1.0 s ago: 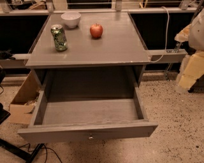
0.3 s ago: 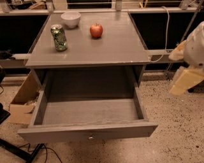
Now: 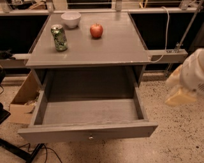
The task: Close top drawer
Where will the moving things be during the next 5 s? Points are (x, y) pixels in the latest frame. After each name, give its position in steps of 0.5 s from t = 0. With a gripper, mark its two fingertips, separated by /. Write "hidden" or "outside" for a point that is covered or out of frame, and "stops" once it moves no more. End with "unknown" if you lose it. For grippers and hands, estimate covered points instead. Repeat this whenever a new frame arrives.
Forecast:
gray wooden drawer: (90, 103) (90, 103) (90, 103) (90, 103) (90, 103) (90, 103) (90, 101) (90, 98) (90, 95) (90, 93) (90, 90)
robot gripper with yellow fingers: (166, 83)/(166, 103) (166, 118)/(165, 122) (162, 144)/(161, 147) (153, 147)/(152, 150) (150, 145)/(149, 148) (140, 140)/(139, 143) (133, 135)/(132, 138) (130, 131)/(130, 133) (129, 127)/(129, 130) (129, 124)/(128, 126) (125, 116)/(124, 118)

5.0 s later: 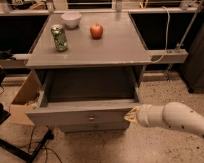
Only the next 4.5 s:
gray wooden drawer: (90, 90) (90, 85) (90, 81) (90, 77) (90, 76) (90, 76) (90, 75) (90, 72) stops
robot gripper with yellow fingers: (125, 116)/(124, 118) (122, 109)/(122, 111) (120, 102)/(120, 104) (118, 96)/(117, 98) (117, 94)/(116, 96) (117, 93)/(116, 95) (118, 88)/(114, 104) (122, 80)/(115, 110) (121, 81)/(114, 107) (122, 87)/(120, 95)

